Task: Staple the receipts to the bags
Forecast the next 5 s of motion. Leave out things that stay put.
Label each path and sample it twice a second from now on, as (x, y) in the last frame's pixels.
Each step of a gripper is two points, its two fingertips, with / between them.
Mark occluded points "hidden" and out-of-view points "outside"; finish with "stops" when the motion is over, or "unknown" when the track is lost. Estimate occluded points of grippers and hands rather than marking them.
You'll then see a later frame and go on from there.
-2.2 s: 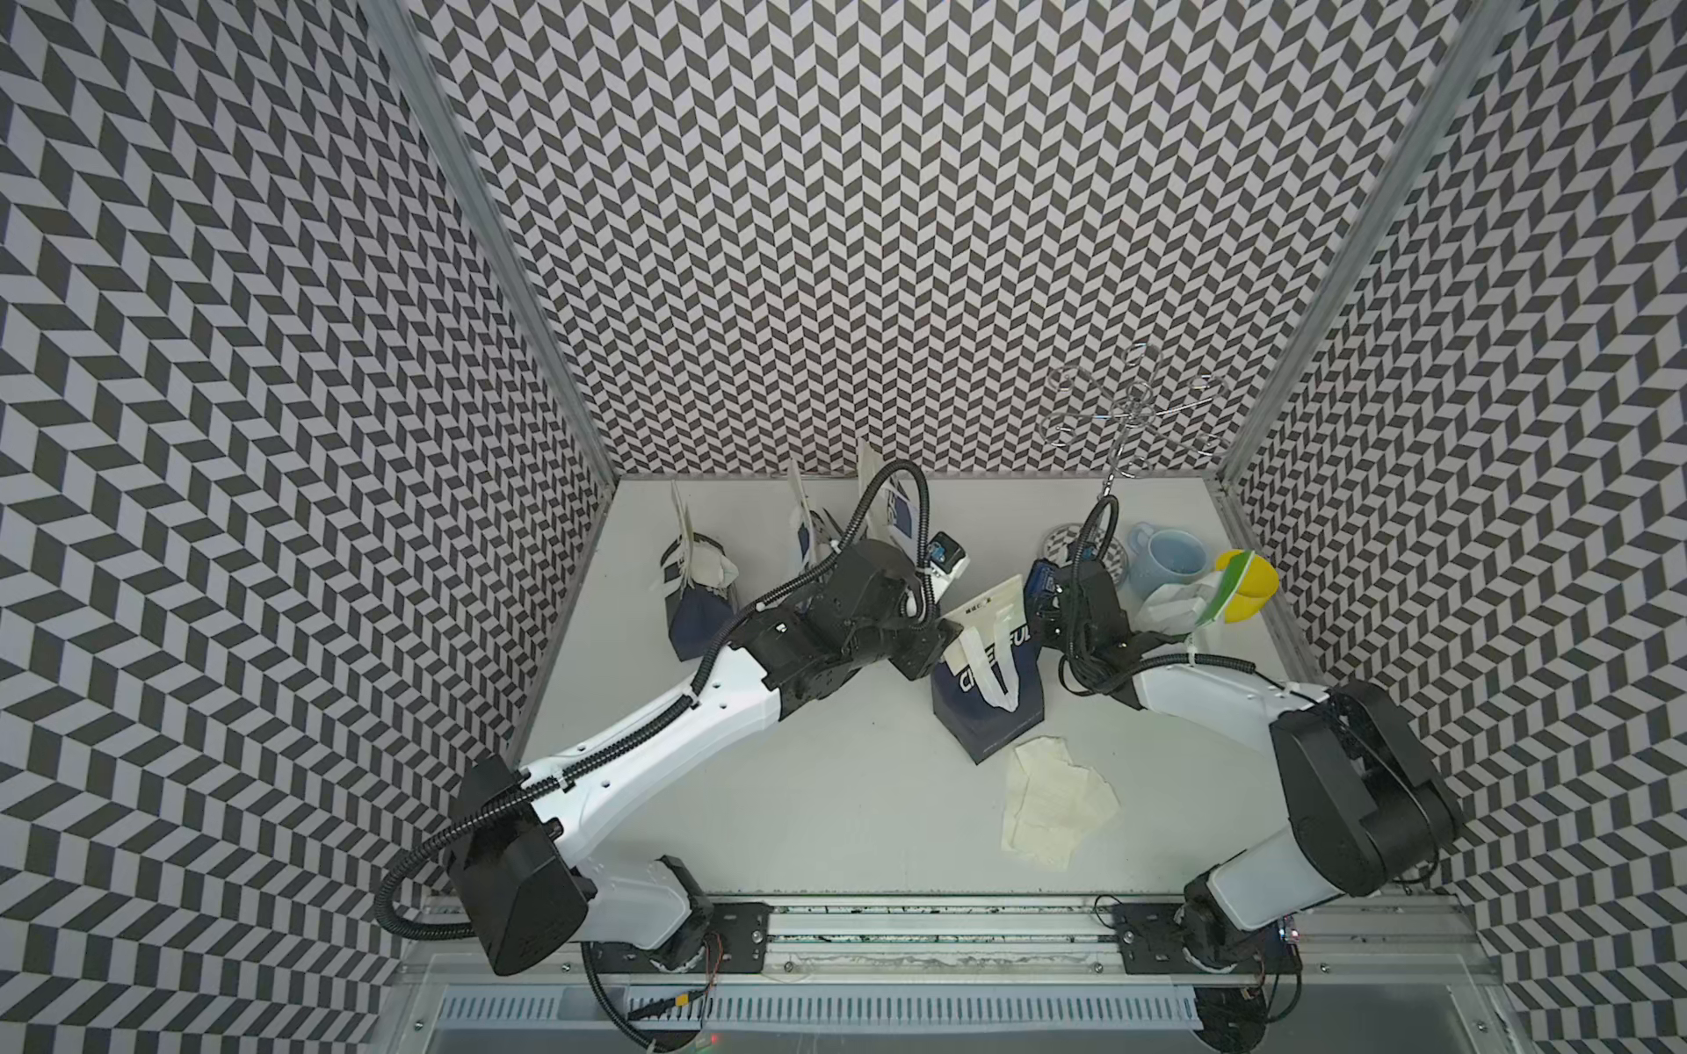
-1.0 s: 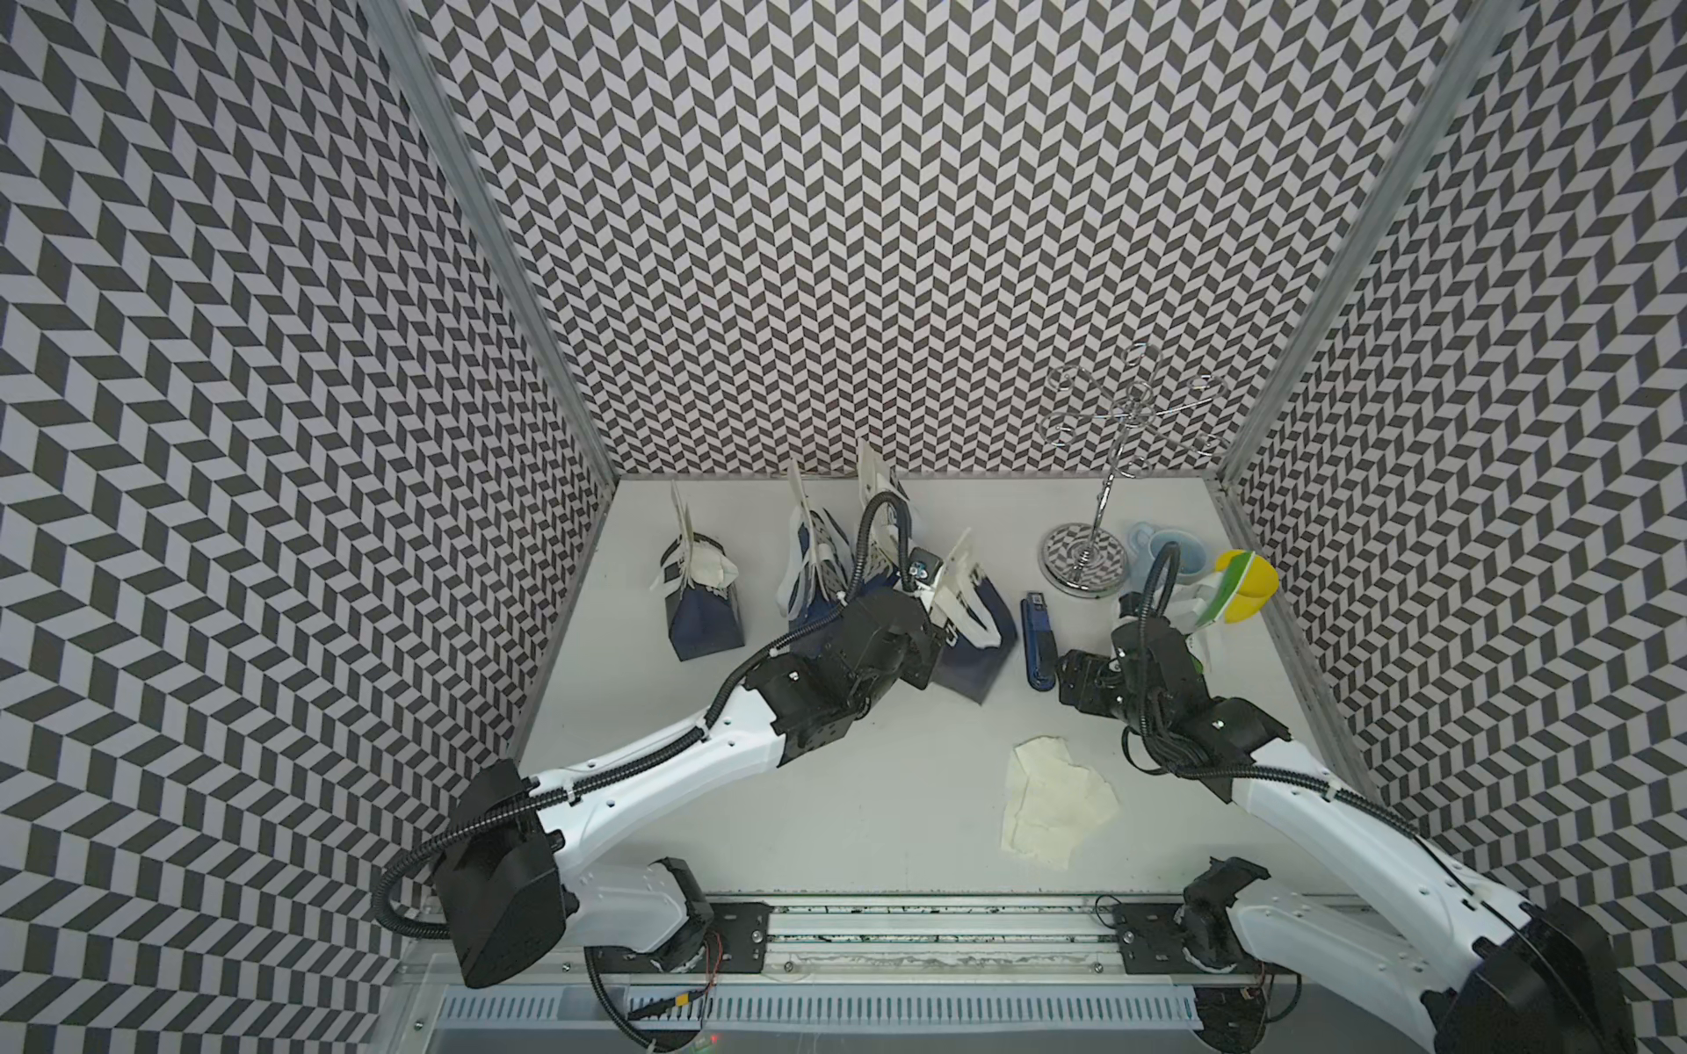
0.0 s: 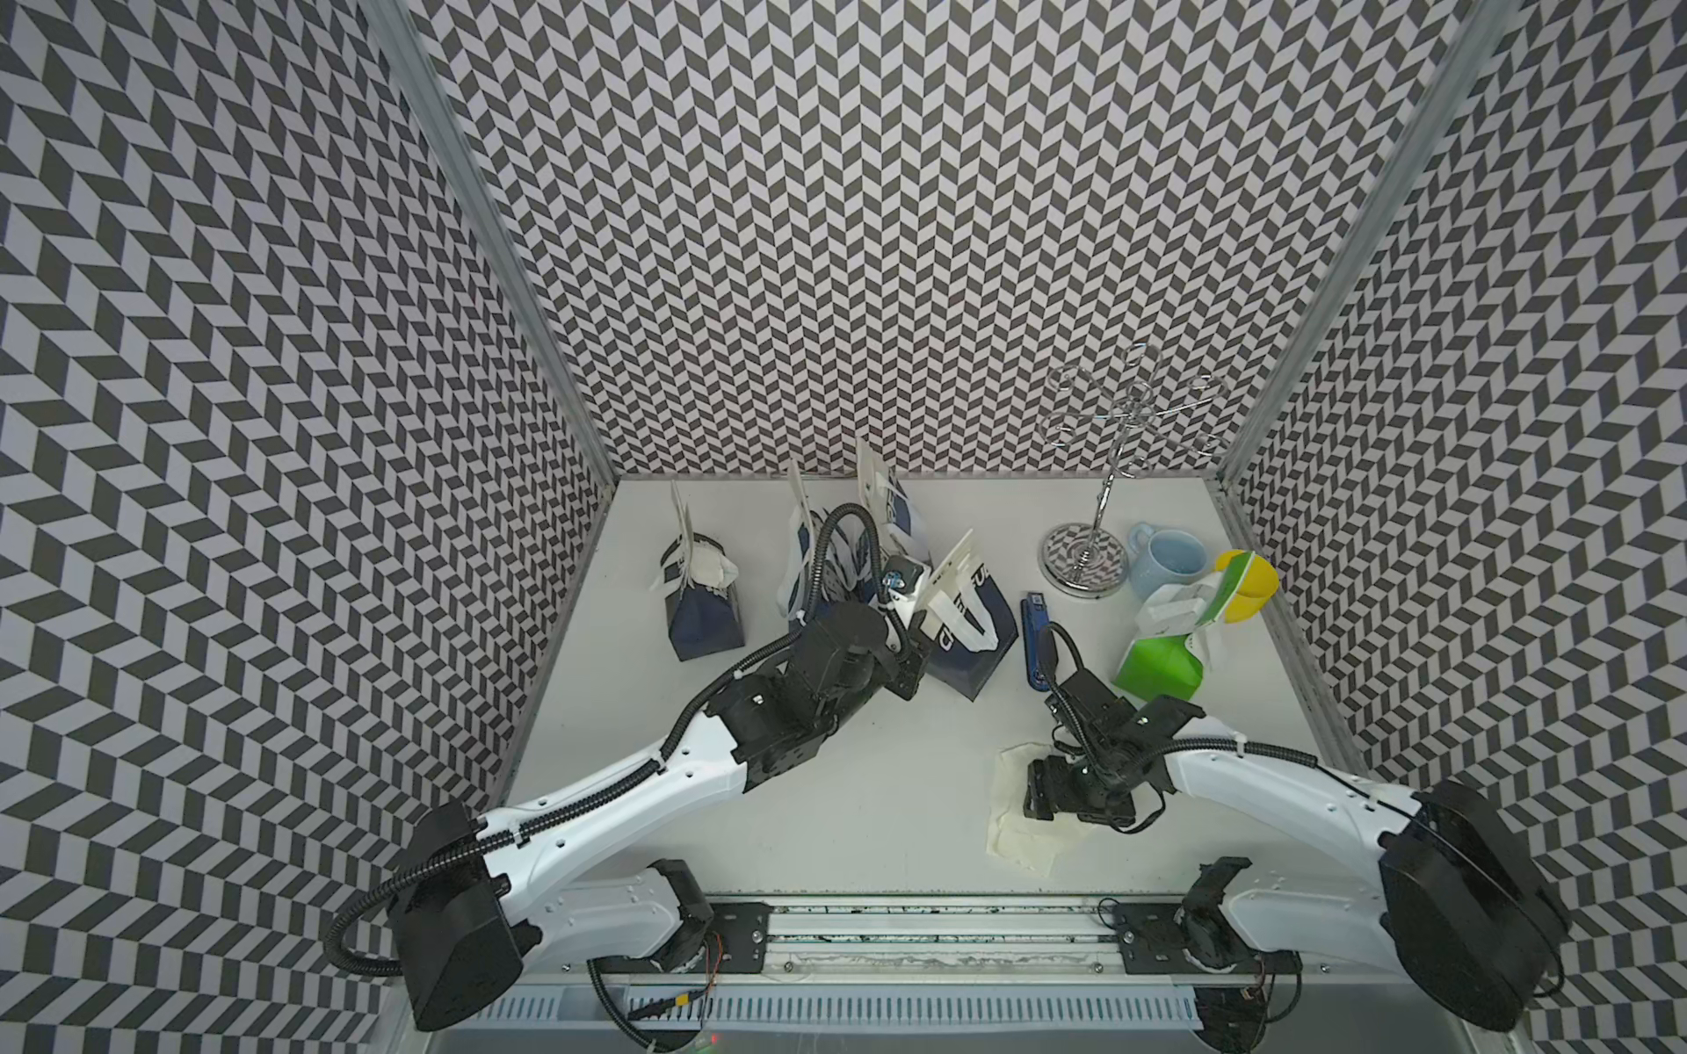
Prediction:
white paper receipt: (1039, 804) (1037, 805) (1033, 808) (1025, 811) (1017, 814) (1018, 801) (1021, 782) (1025, 758) (1025, 756) (1028, 758) (1022, 715)
white paper receipt: (1023, 809) (1018, 809) (1012, 810) (1006, 813) (1000, 816) (999, 806) (995, 797) (979, 802) stops
white paper receipt: (1041, 804) (1040, 805) (1035, 808) (1027, 811) (1019, 814) (1020, 801) (1024, 783) (1028, 764) stops
robot's right gripper: (1027, 813)/(1080, 818) (1005, 820)/(1070, 814) (1030, 817)/(1055, 813) (1028, 806)/(1042, 804) (992, 846)/(1049, 820) (1017, 834)/(1032, 827) (1019, 796)/(1022, 795) (1014, 782)/(1034, 776) (1010, 790)/(1042, 780) (1018, 797)/(1049, 788) (1029, 777)/(1050, 772)

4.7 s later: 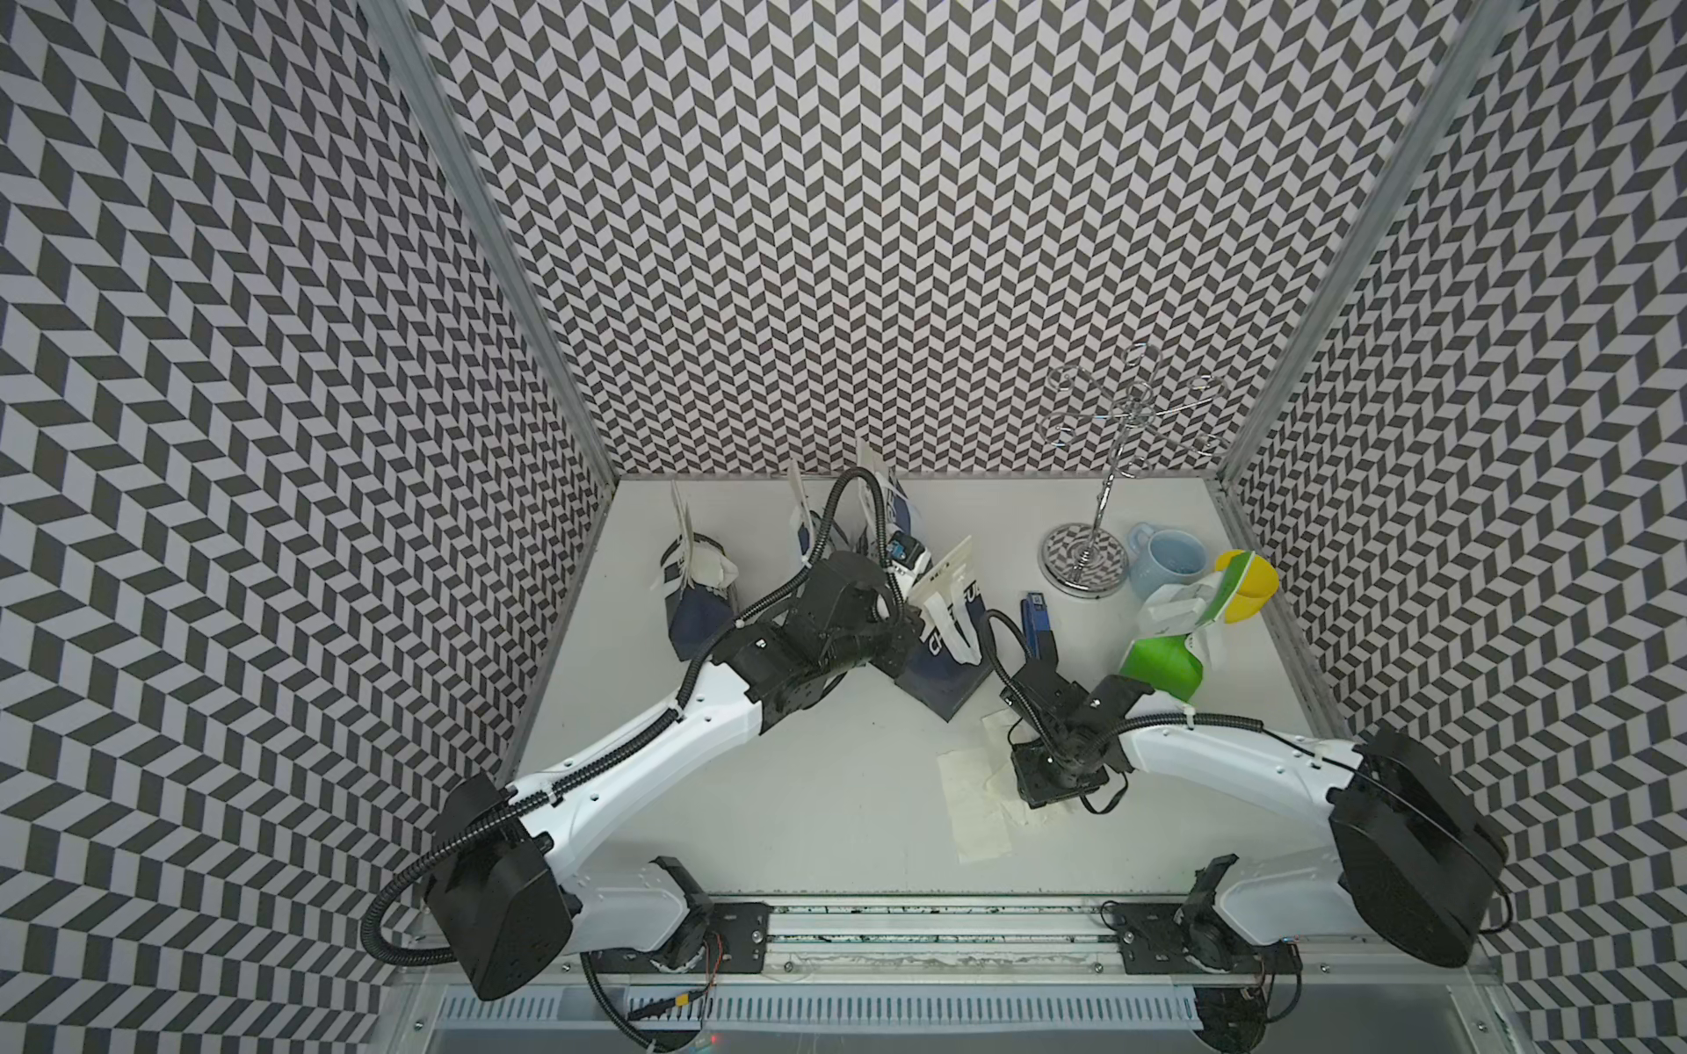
white paper receipt: (1031, 759) (1016, 685) (994, 617) (970, 614) (954, 627) (952, 630) (954, 635) (957, 635) (962, 632) (970, 617) (962, 617)
robot's left gripper: (916, 613)/(917, 613) (909, 609)/(909, 609) (915, 615)/(926, 626) (916, 612)/(938, 636) (926, 616)/(944, 637) (935, 620)/(947, 634) (940, 621)/(951, 637) (947, 618)/(958, 635) (951, 608)/(952, 609) (948, 599)/(949, 600) (941, 598)/(942, 599)
robot's right gripper: (1022, 793)/(1052, 785) (1027, 754)/(1047, 749) (986, 641)/(1006, 634) (967, 639)/(987, 630) (951, 659)/(970, 648) (948, 656)/(968, 644) (951, 652)/(970, 640) (944, 649)/(963, 636) (942, 647)/(978, 626) (1000, 660)/(1041, 644) (979, 588)/(1021, 565)

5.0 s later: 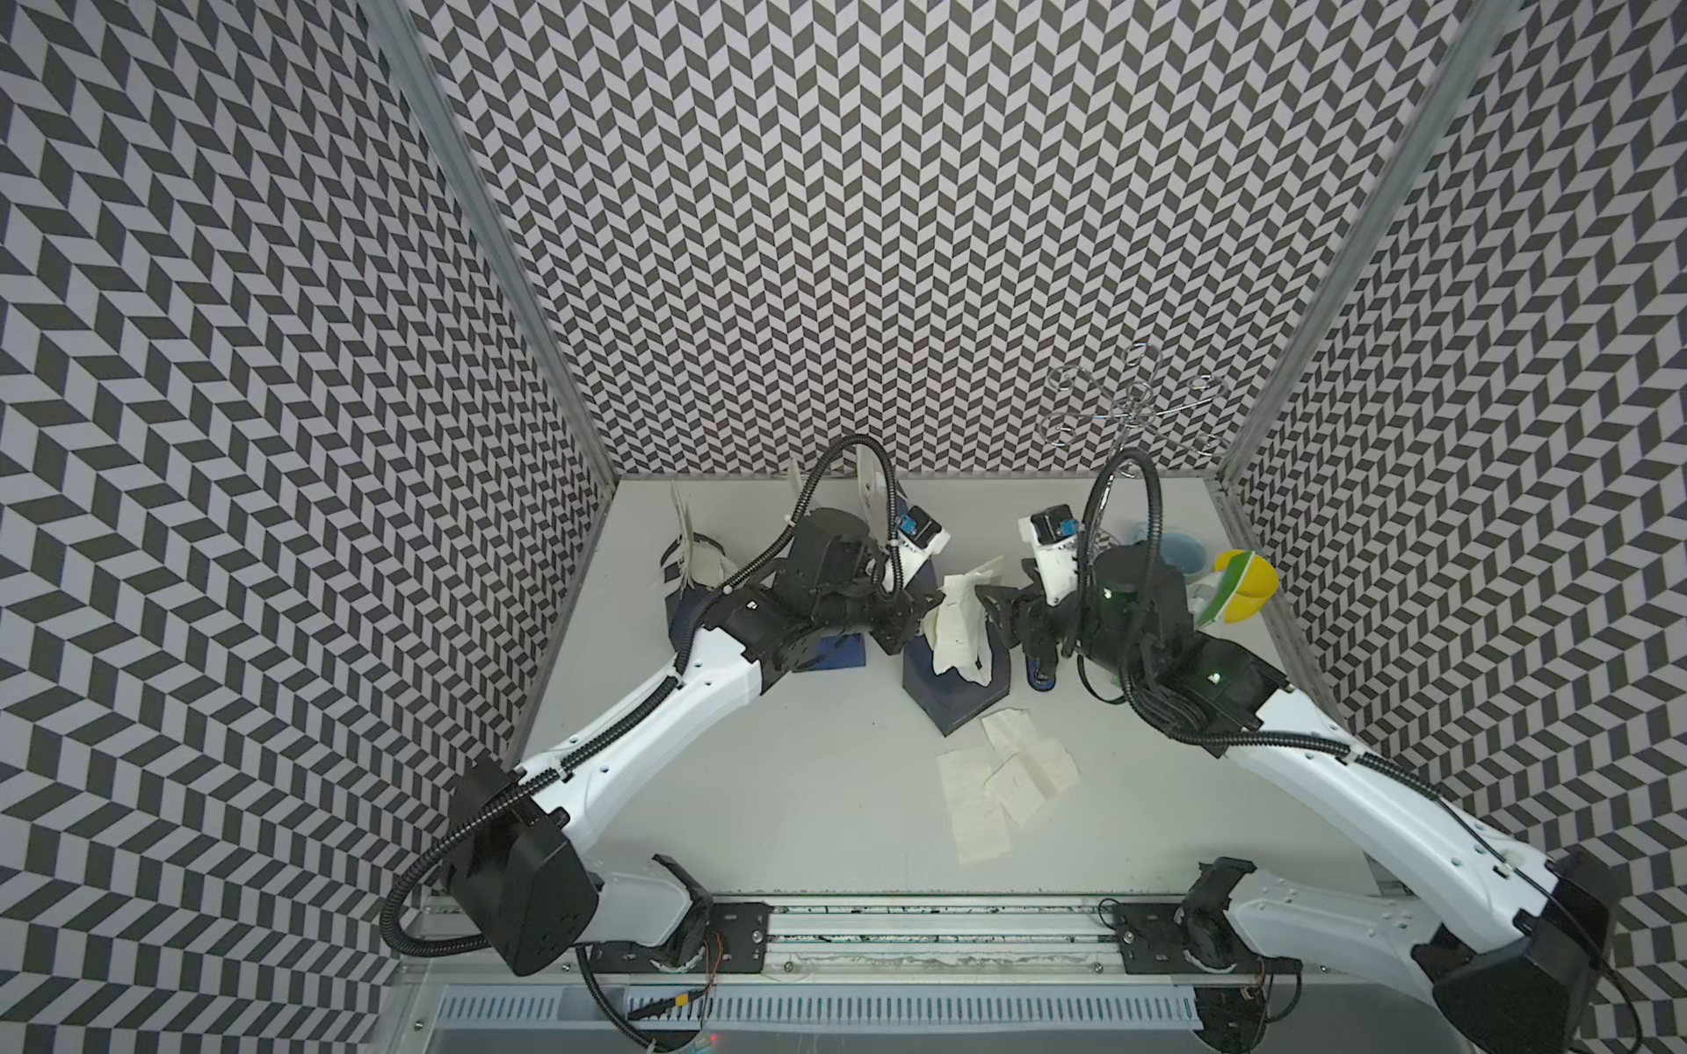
navy bag with white handles: (957, 659) (941, 661) (919, 671) (913, 680) (906, 682) (899, 684) (894, 685) (896, 677) (904, 667) (907, 664) (894, 673)
white paper receipt: (962, 617) (954, 620) (940, 636) (934, 649) (926, 651) (918, 654) (912, 656) (912, 656) (923, 648) stops
robot's left gripper: (941, 598)/(942, 599) (932, 597)/(933, 598) (920, 620)/(921, 621) (916, 640)/(916, 642) (910, 644)/(911, 645) (911, 630)/(921, 661) (921, 628)/(926, 645) (920, 626)/(926, 643) (932, 620)/(938, 640) (939, 615)/(947, 639) (944, 606)/(952, 631)
robot's right gripper: (979, 588)/(1021, 565) (980, 617)/(1017, 578) (962, 622)/(991, 575) (930, 635)/(952, 587) (931, 628)/(933, 623) (924, 634)/(925, 633) (927, 632)/(927, 630) (932, 637)/(933, 635) (945, 636)/(946, 634) (955, 635)/(956, 633) (959, 633)/(959, 632)

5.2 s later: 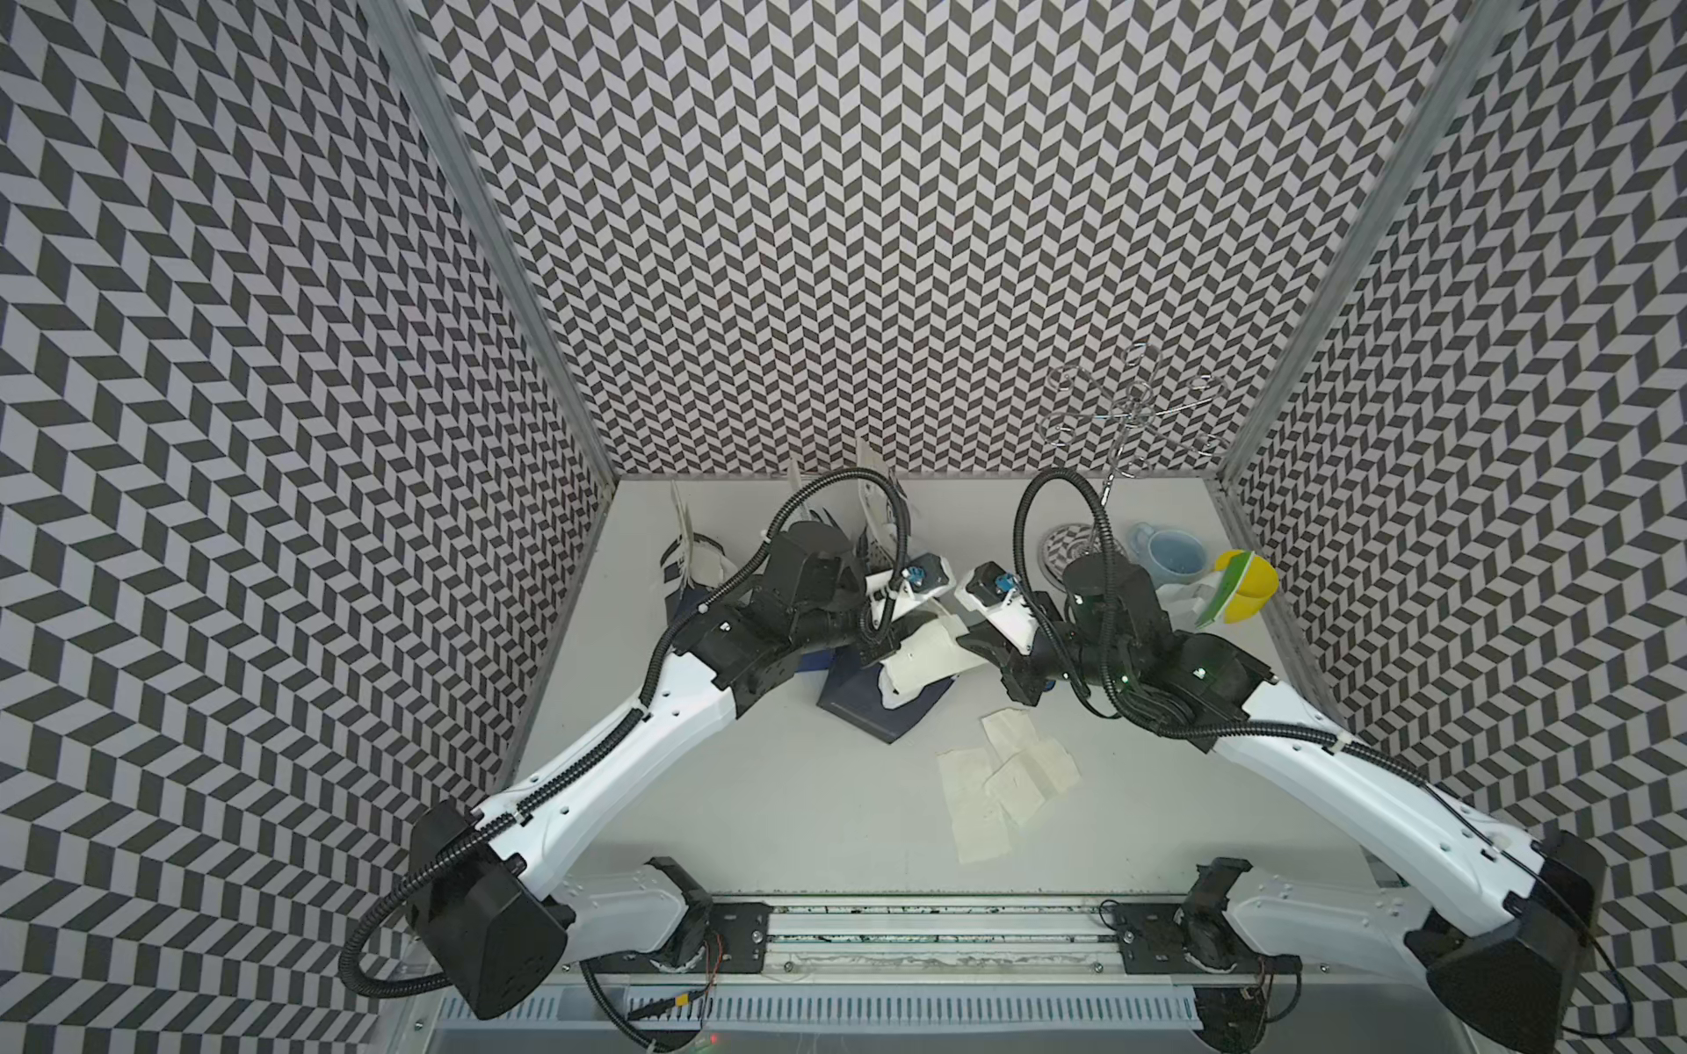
white paper receipt: (928, 656) (907, 690) (908, 688) (909, 690) (912, 693) (919, 690) (924, 681) (925, 672) (932, 652) (934, 639) (931, 636)
robot's left gripper: (921, 589)/(931, 615) (906, 591)/(918, 615) (893, 593)/(910, 626) (890, 602)/(910, 646) (910, 625)/(926, 675) (926, 641)/(932, 658) (935, 645)/(936, 647) (932, 635)/(933, 636) (919, 624)/(920, 625) (912, 608)/(914, 609) (911, 610)/(912, 611)
robot's right gripper: (956, 642)/(956, 641) (938, 682)/(938, 680) (939, 660)/(940, 659) (939, 663)/(940, 661) (938, 665)/(938, 663) (943, 667)/(943, 665) (951, 653)/(951, 651) (933, 654)/(951, 613) (1021, 506)/(1073, 495) (1018, 623)/(1061, 615) (1032, 638)/(1048, 638)

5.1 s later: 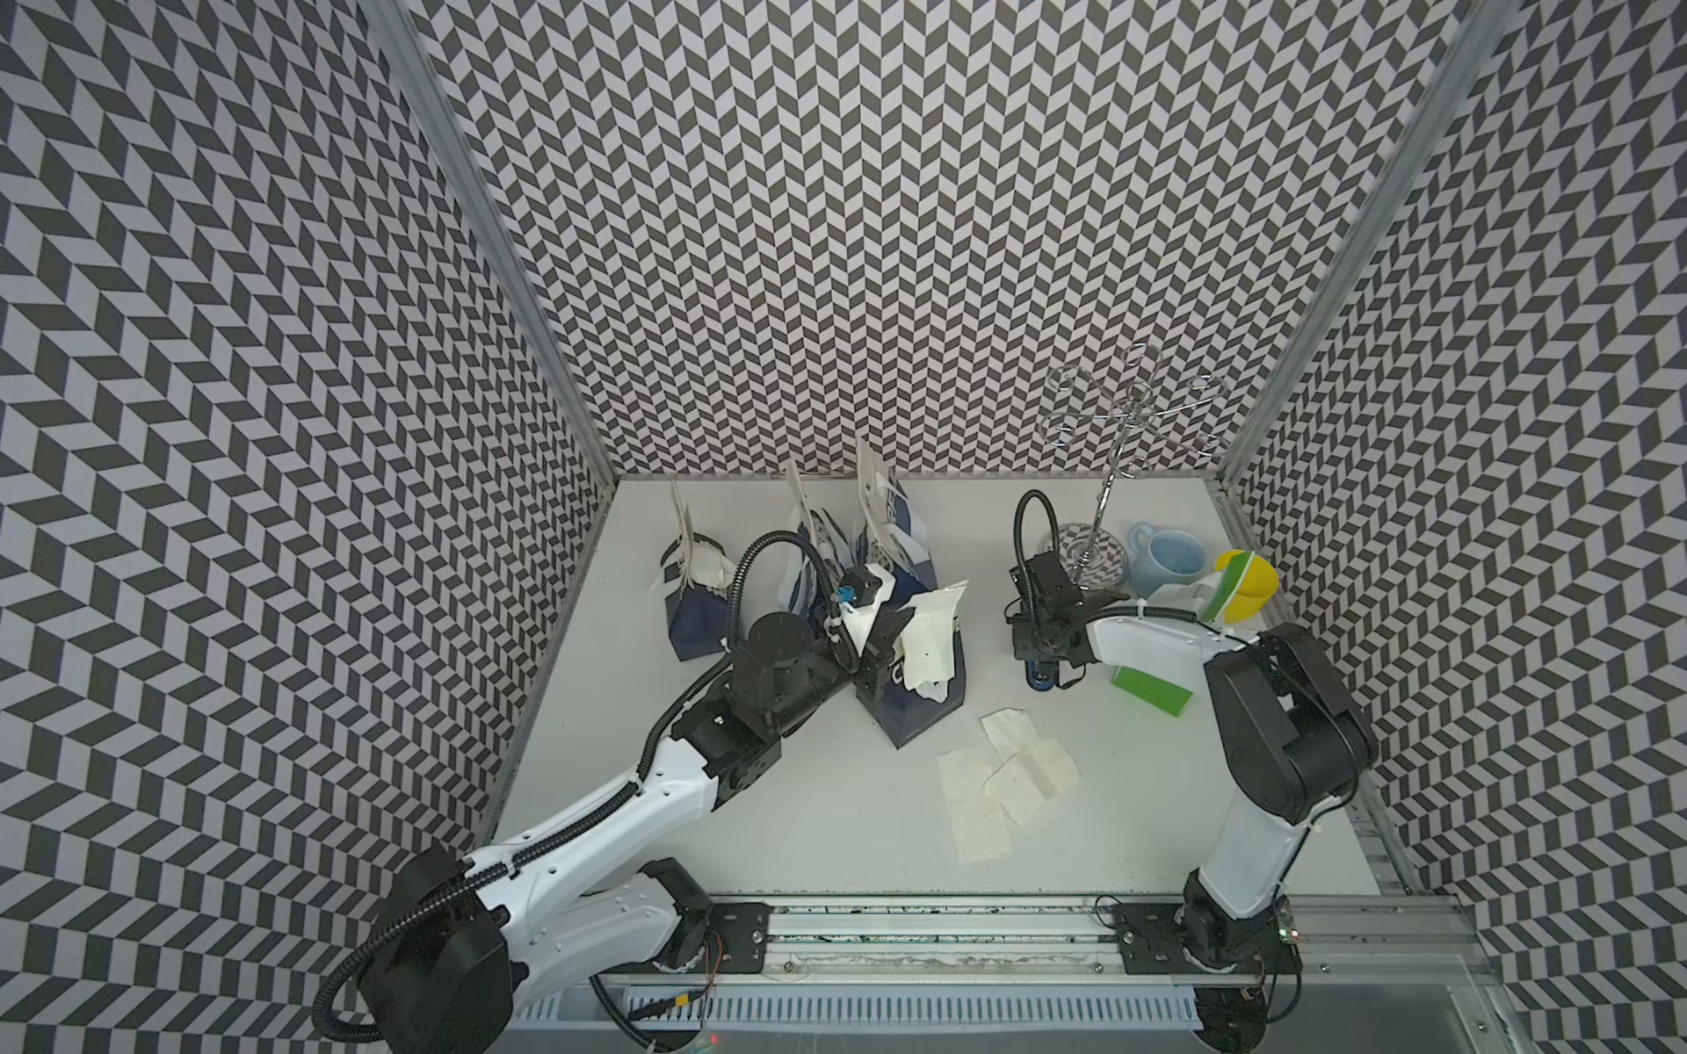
navy bag with white handles: (909, 675) (923, 668) (932, 667) (936, 667) (940, 667) (950, 671) (955, 676) (959, 681) stops
blue stapler: (1039, 640) (1017, 536) (974, 500) (953, 511) (952, 515) (966, 495) (969, 491) (968, 492) (966, 493) stops
white paper receipt: (931, 635) (950, 627) (958, 626) stops
robot's left gripper: (910, 609)/(911, 610) (930, 603)/(932, 604) (935, 599)/(937, 599) (936, 595)/(938, 596) (944, 591)/(946, 592) stops
robot's right gripper: (1030, 638)/(1047, 637) (1028, 508)/(1046, 508) (964, 499)/(979, 499) (952, 510)/(968, 510) (950, 514)/(968, 511) (964, 493)/(984, 489) (971, 489)/(990, 487) (967, 492)/(987, 491) (961, 497)/(981, 495) stops

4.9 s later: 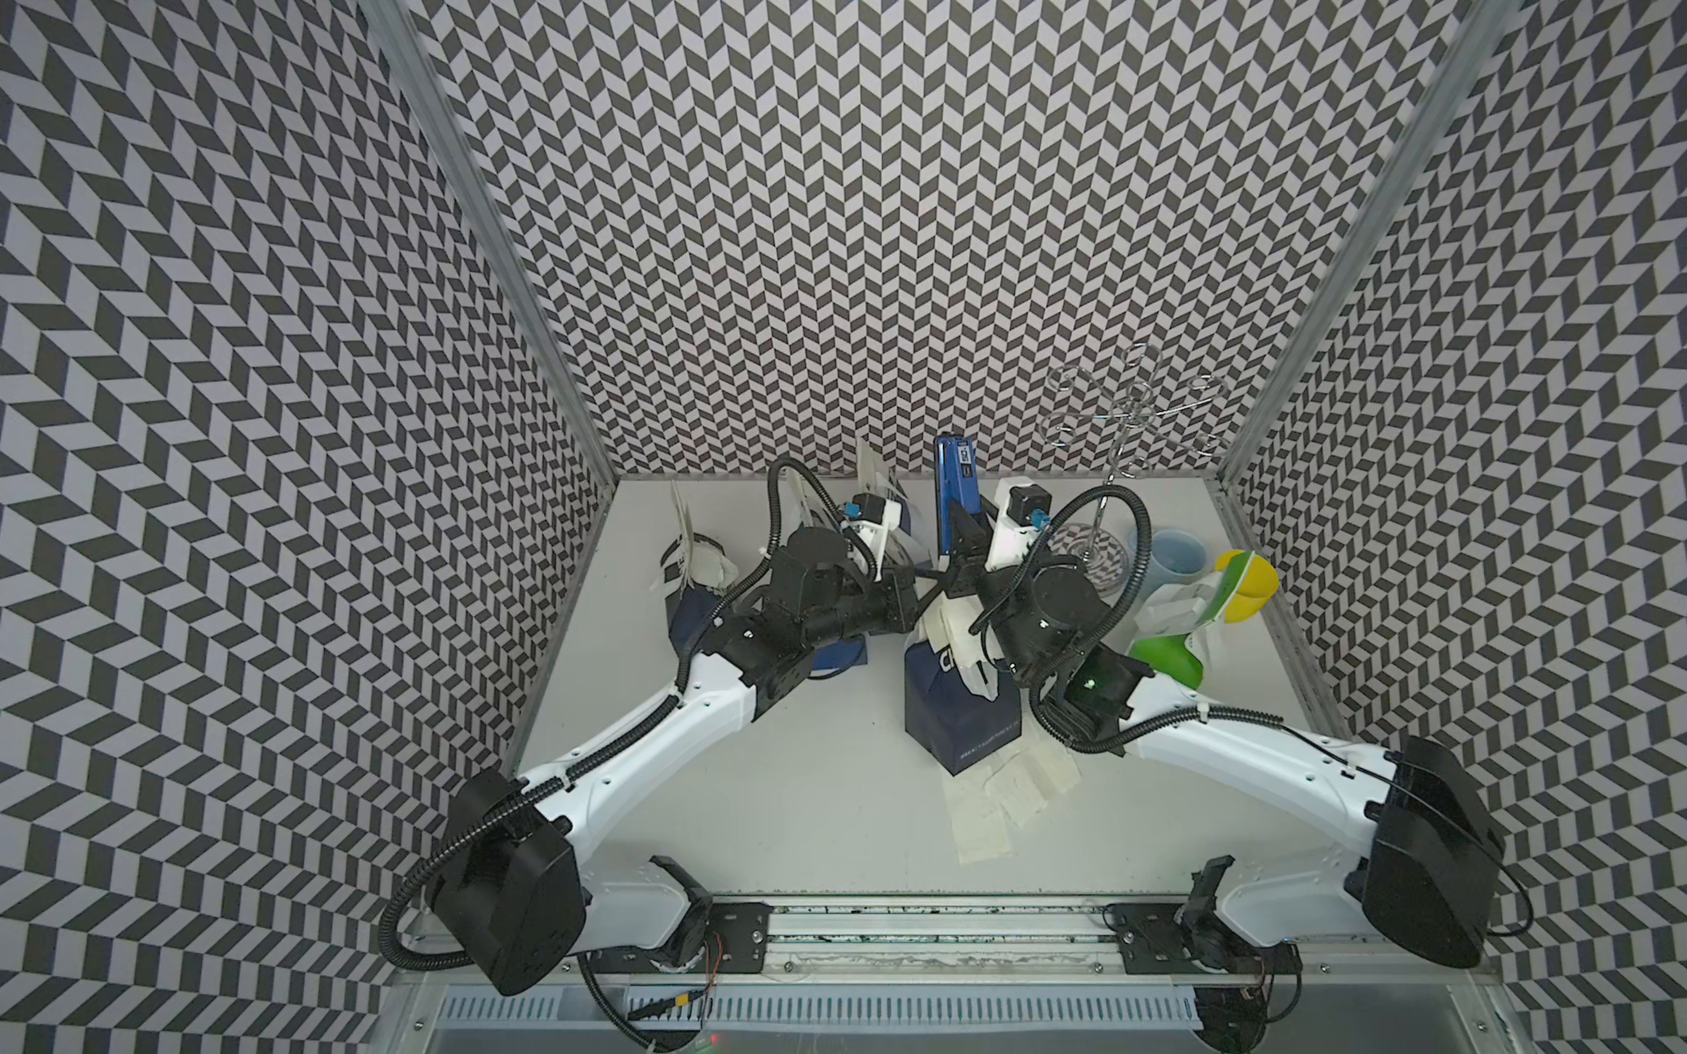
blue stapler: (957, 501) (956, 497) (957, 497) (970, 504) (967, 506) (965, 509) (976, 510) (981, 508) (995, 514) stops
white paper receipt: (962, 627) (967, 624) (969, 624) (975, 622) (975, 620) (975, 619) (983, 621) (986, 620) (997, 630) stops
robot's left gripper: (947, 580)/(948, 580) (953, 579)/(954, 579) (953, 579)/(954, 579) (955, 582)/(956, 582) (958, 579)/(959, 579) (955, 583)/(957, 584) (966, 583)/(967, 584) (962, 582)/(963, 583) (980, 598)/(981, 599) stops
robot's right gripper: (950, 503)/(970, 500) (951, 499)/(972, 496) (946, 500)/(965, 496) (967, 511)/(986, 508) (973, 509)/(992, 507) (960, 517)/(980, 512) (975, 513)/(995, 511) (970, 515)/(990, 511) (990, 522)/(1010, 518) stops

